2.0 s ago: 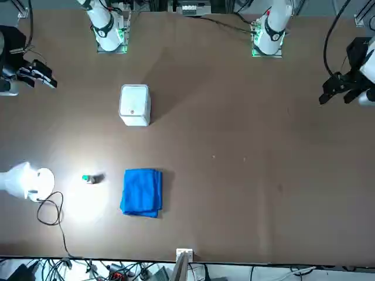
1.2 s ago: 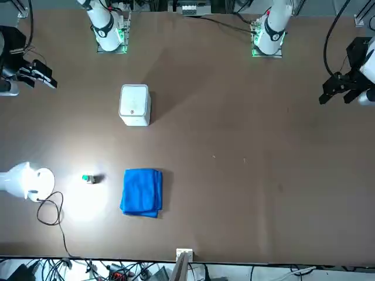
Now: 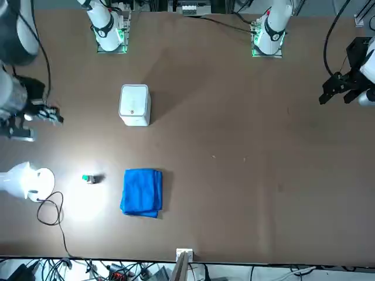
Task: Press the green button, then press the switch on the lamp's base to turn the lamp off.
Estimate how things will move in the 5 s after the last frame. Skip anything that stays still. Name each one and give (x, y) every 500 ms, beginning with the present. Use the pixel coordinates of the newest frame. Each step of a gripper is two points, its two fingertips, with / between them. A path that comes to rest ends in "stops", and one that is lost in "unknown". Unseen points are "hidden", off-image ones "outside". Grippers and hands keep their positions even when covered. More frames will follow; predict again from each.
left gripper: (62, 122)/(55, 123) (76, 157)/(74, 158) (84, 177)/(82, 178) (87, 177)/(85, 178) (90, 177)/(88, 178) (92, 178)/(90, 179) (90, 178)/(88, 179) (83, 177)/(81, 178) (67, 139)/(65, 141) (40, 124)/(39, 126) (40, 135)/(39, 137)

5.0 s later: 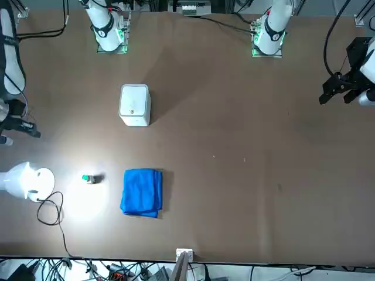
left gripper: (40, 135)/(39, 137) (41, 151)/(39, 153) (42, 168)/(40, 170) (42, 169)/(40, 171) (44, 172)/(42, 174) (44, 172)/(42, 174) (45, 172)/(43, 174) (44, 154)/(42, 156) (42, 131)/(40, 132) (42, 111)/(38, 112) (45, 109)/(30, 109)

